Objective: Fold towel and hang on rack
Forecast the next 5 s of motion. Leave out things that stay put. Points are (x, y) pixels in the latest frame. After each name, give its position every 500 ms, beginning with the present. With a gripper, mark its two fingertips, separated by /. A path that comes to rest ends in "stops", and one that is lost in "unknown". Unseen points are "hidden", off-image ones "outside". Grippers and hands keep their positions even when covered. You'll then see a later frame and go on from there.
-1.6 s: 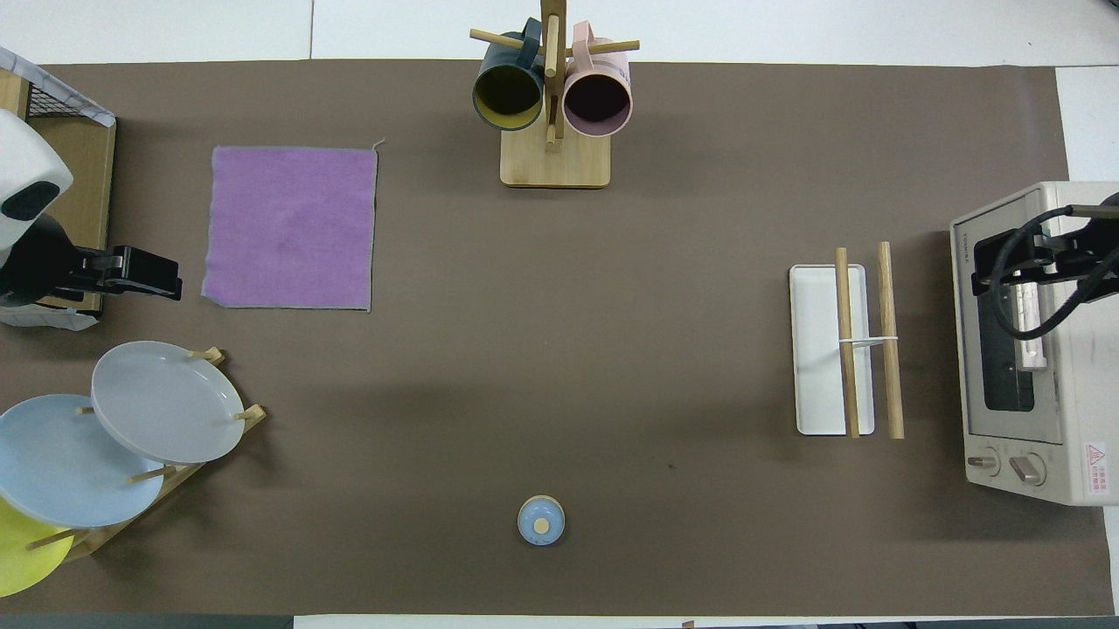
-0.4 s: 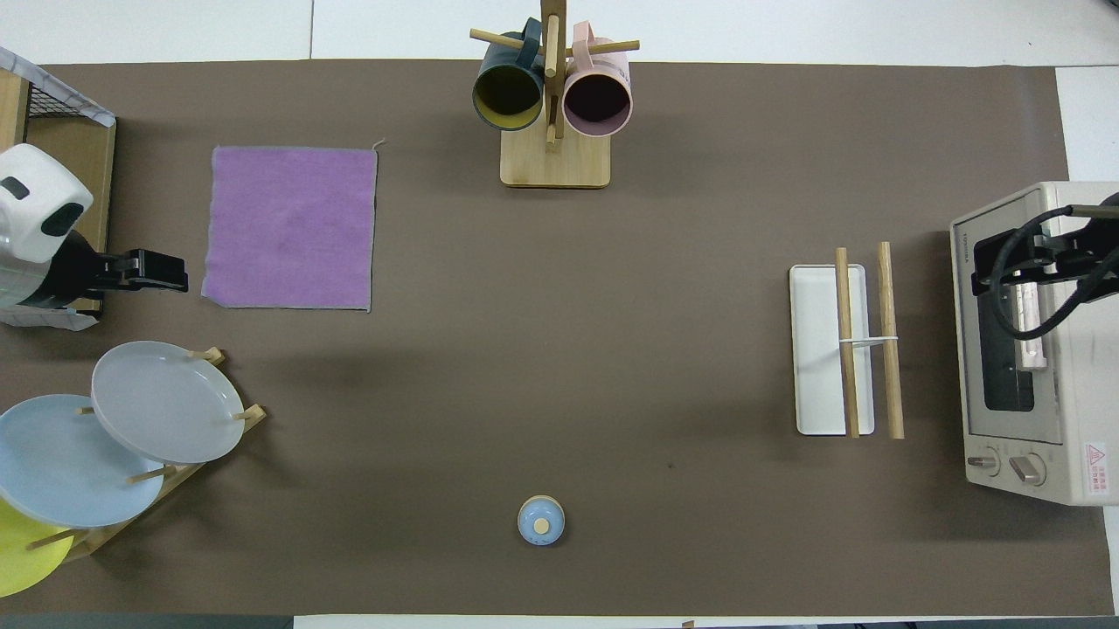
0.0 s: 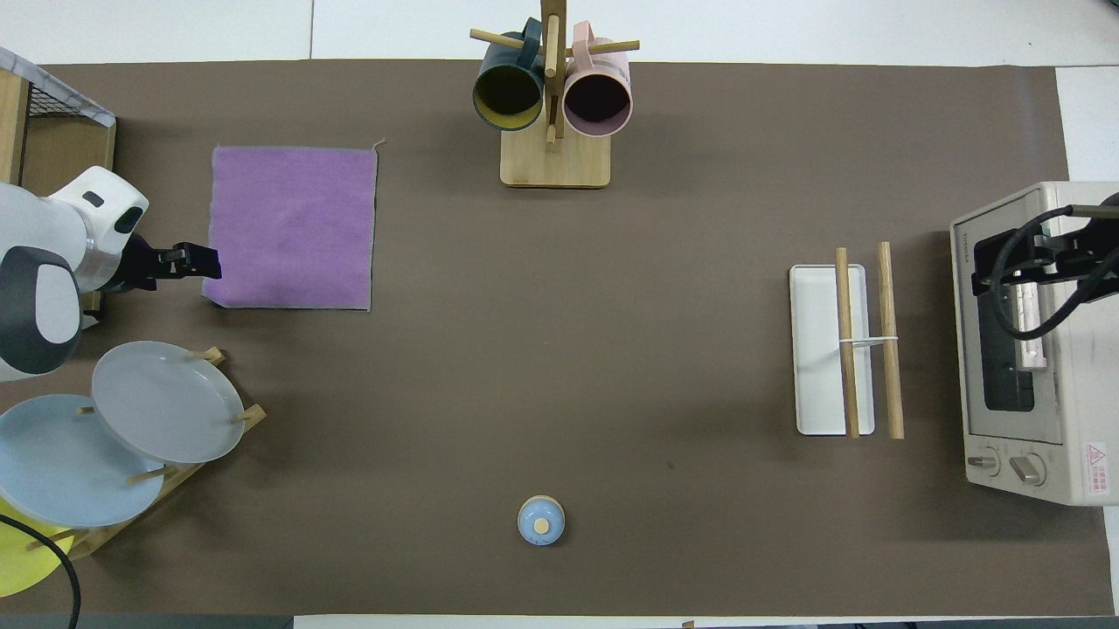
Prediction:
purple and grey towel: (292, 227) (292, 227) (292, 227) (292, 227) (292, 227) (292, 227) (302, 229) (350, 238) (362, 246) stops
robot's left gripper: (214, 270)/(152, 281) (221, 261)/(179, 278) (218, 278)/(185, 292) (219, 282)/(197, 292) (213, 285)/(206, 288) (210, 285)/(209, 286) (229, 258)/(228, 258) (384, 297)/(383, 296) (387, 294)/(378, 292) (351, 268)/(295, 269) (352, 269)/(302, 274)

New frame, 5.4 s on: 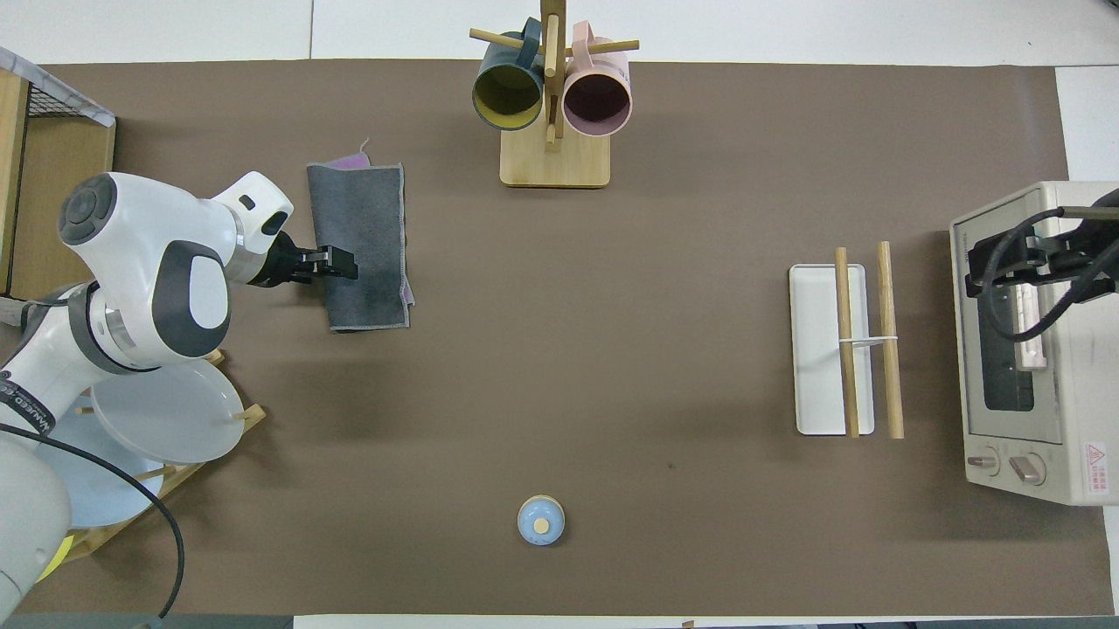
purple and grey towel: (362, 246) (362, 246) (362, 246) (359, 243) (344, 262) (423, 245) (461, 263) (508, 276) stops
robot's left gripper: (353, 270)/(312, 275) (350, 273)/(322, 276) (340, 274)/(338, 274) (331, 255)/(330, 256) (348, 232)/(347, 233) (401, 221)/(400, 222) (455, 224)/(455, 225) (485, 233)/(486, 235) stops
robot's right gripper: (1072, 292)/(972, 287) (1036, 310)/(943, 305) (1007, 292)/(921, 284) (933, 305)/(866, 259) (860, 289)/(817, 215) (730, 308)/(705, 219) (626, 336)/(616, 235) (560, 348)/(556, 249) (542, 318)/(539, 226) (537, 290)/(532, 204) (525, 252)/(522, 233)

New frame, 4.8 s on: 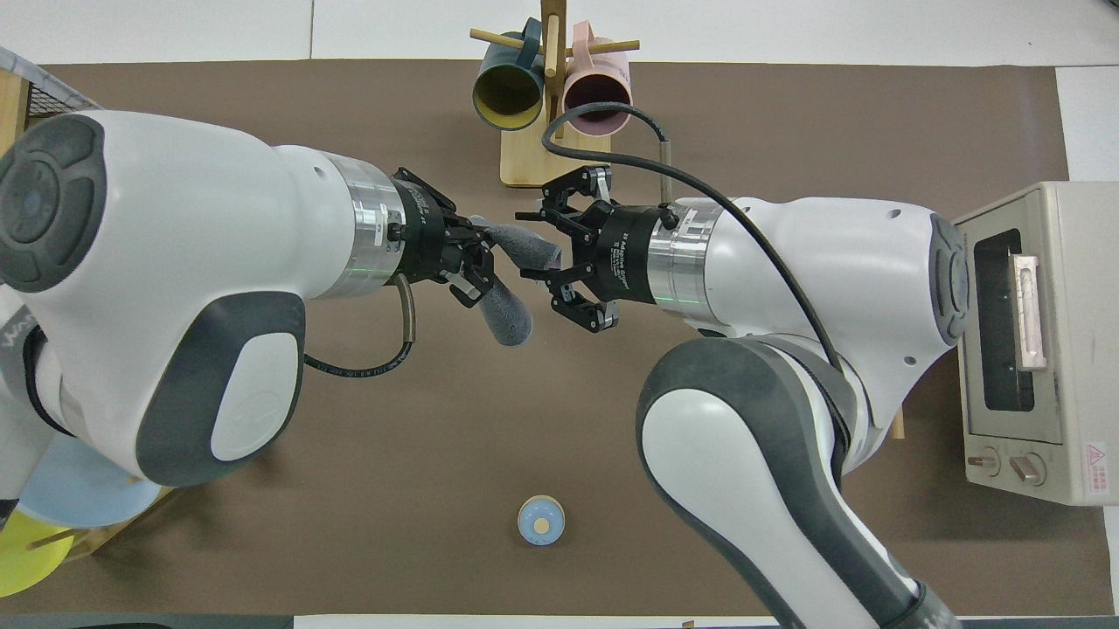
purple and grey towel: (512, 276) (514, 276) (532, 271) (647, 337) (767, 319) (848, 305) (857, 303) stops
robot's left gripper: (485, 236)/(486, 237) (485, 236)/(486, 238) (466, 221)/(504, 276) (401, 188)/(423, 275) (273, 161)/(265, 245) (218, 184)/(167, 243) (185, 234)/(101, 249) (186, 290)/(95, 291) (204, 281)/(119, 287) (200, 264)/(114, 269) (205, 266)/(119, 267)
robot's right gripper: (527, 268)/(523, 217) (523, 241)/(523, 239) (537, 279)/(536, 277) (698, 297)/(696, 297) (882, 294)/(880, 295) (970, 300)/(968, 301) (981, 321)/(979, 322) (1014, 317)/(954, 327) (1051, 289)/(960, 305) (1097, 268)/(995, 279) (1104, 268)/(1001, 278)

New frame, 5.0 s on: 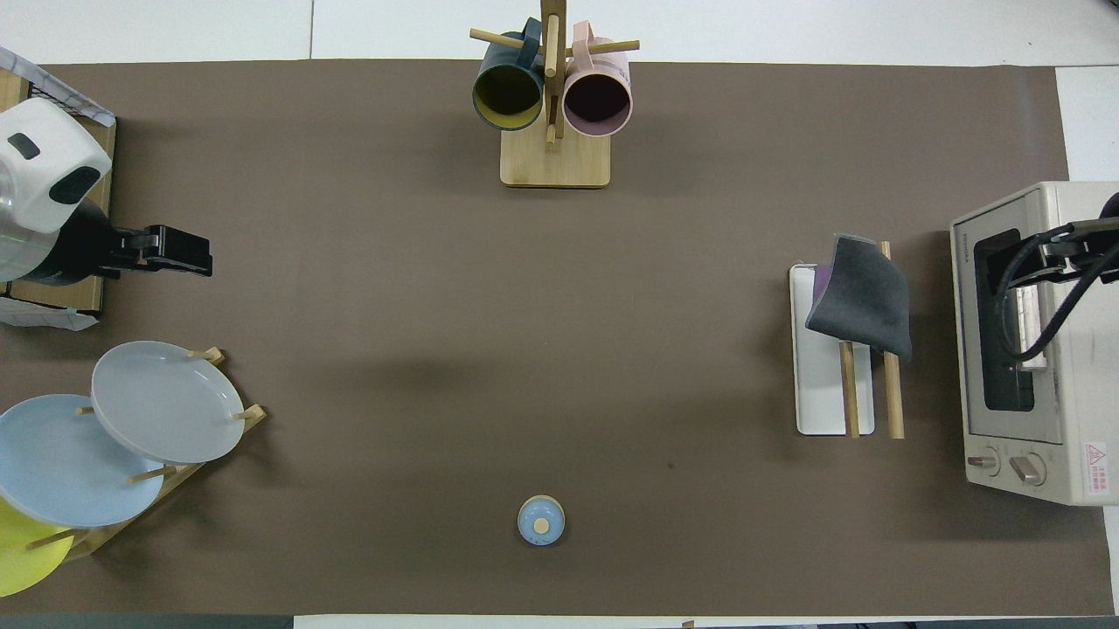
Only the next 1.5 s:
robot's right gripper: (1104, 268)/(1001, 278) outside/(1026, 268) stops

